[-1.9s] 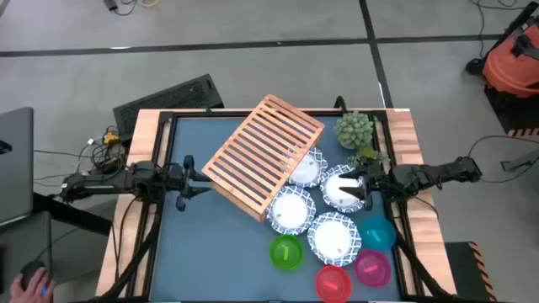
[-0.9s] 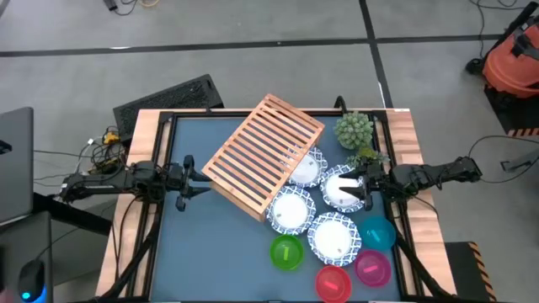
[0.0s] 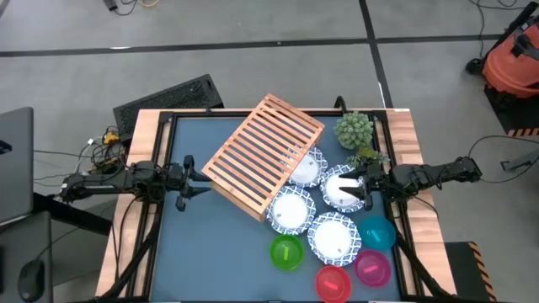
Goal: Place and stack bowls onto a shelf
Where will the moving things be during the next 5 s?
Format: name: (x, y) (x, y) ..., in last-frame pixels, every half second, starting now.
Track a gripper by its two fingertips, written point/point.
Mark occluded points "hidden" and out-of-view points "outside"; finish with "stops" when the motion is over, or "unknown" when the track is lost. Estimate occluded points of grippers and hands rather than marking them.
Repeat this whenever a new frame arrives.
robot's left gripper: (212, 181)/(211, 189) (212, 182)/(211, 188) (211, 175)/(210, 178) (191, 147)/(186, 149) (178, 127)/(173, 130) (202, 128)/(198, 136) (207, 132)/(204, 141) (208, 134)/(207, 144) stops
robot's right gripper: (339, 188)/(339, 176) (339, 188)/(339, 176) (338, 178)/(340, 166) (347, 165)/(343, 162) (378, 141)/(371, 135) (357, 181)/(360, 170) (360, 207)/(359, 194) (357, 215)/(356, 201) (357, 216)/(354, 203) (354, 212)/(353, 201) (355, 206)/(355, 206)

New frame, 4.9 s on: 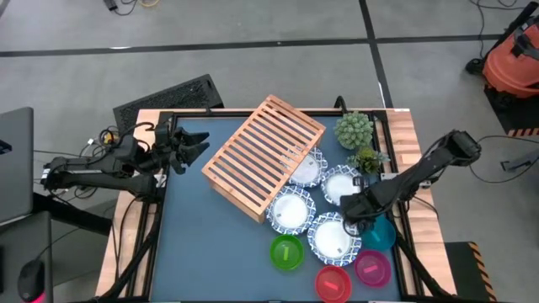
blue and white patterned bowl: (344, 187) (327, 160) (310, 133) (293, 106) (280, 120) (285, 115) (288, 113) stops
robot's right gripper: (356, 206)/(355, 206) (351, 212)/(351, 211) (335, 152)/(335, 152) (309, 126)/(309, 126) (300, 134)/(300, 134) (302, 134)/(300, 129) (307, 144)/(305, 131) (334, 178)/(331, 167) (323, 192)/(319, 182) (317, 189)/(313, 179) (317, 185)/(315, 179)

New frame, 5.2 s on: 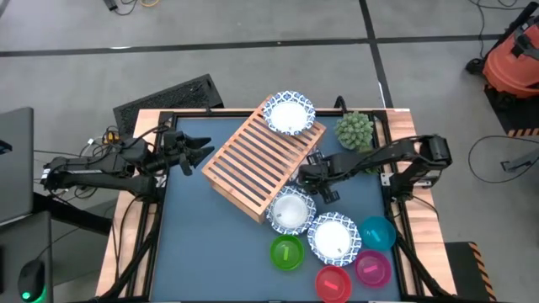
blue and white patterned bowl: (304, 165) (319, 192) (316, 180) (302, 142) (287, 104) (287, 110) stops
robot's right gripper: (316, 181)/(316, 181) (339, 201)/(339, 201) (332, 175)/(332, 175) (307, 117)/(307, 117) (302, 124)/(302, 123) (305, 125)/(304, 122) (306, 128)/(304, 116) (304, 127)/(304, 122) (300, 131)/(300, 129) (325, 176)/(325, 172) (318, 203)/(321, 193)

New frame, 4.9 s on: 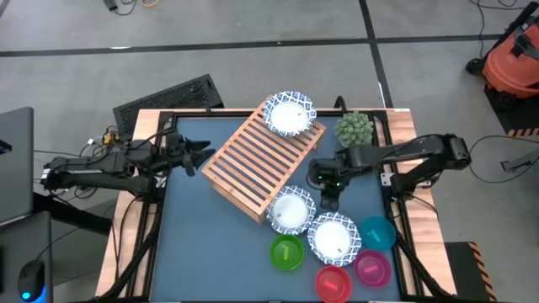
blue and white patterned bowl: (291, 210) (291, 210) (291, 210) (291, 210) (290, 210) (297, 204) (313, 202) (310, 154) (294, 110) (292, 105) (291, 109)
robot's right gripper: (323, 200)/(325, 192) (309, 203)/(314, 195) (307, 200)/(313, 192) (305, 201)/(311, 193) (305, 199)/(307, 196) (308, 192)/(308, 192) (334, 186)/(334, 186) (330, 146)/(330, 146) (313, 98)/(313, 98) (313, 99)/(313, 99) (306, 101)/(308, 101)

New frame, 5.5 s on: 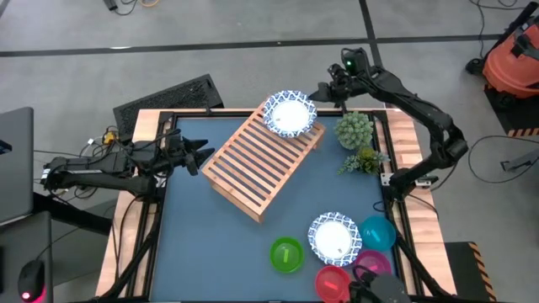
blue and white patterned bowl: (334, 239) (334, 239) (334, 239) (334, 239) (333, 238) (330, 231) (320, 199) (303, 106) (291, 105) (291, 109) (290, 113)
robot's right gripper: (308, 97)/(313, 98) (329, 122)/(335, 120) (340, 190)/(344, 183) (340, 216)/(342, 207) (337, 220)/(339, 211) (338, 215)/(338, 215) (331, 183)/(331, 183) (322, 107)/(322, 107) (309, 104)/(310, 104) (307, 102)/(310, 101) (313, 100)/(320, 97)

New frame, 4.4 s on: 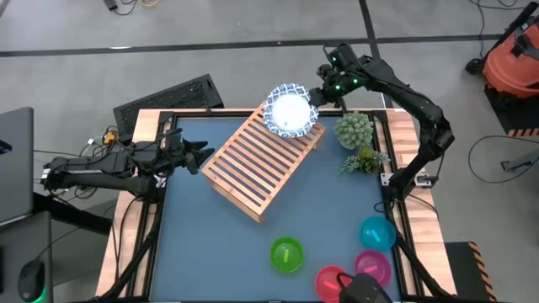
teal plastic bowl: (376, 233) (376, 233) (376, 233) (376, 233) (376, 233) (376, 233) (372, 224) (349, 192) (306, 148) (274, 128) (268, 146)
robot's right gripper: (308, 103)/(310, 103) (308, 95)/(314, 93) (338, 147)/(344, 142) (364, 200)/(372, 195) (358, 225)/(366, 220) (357, 239)/(365, 234) (361, 237)/(363, 236) (343, 204)/(343, 204) (311, 163)/(311, 163) (268, 149)/(268, 149) (271, 169)/(271, 169)

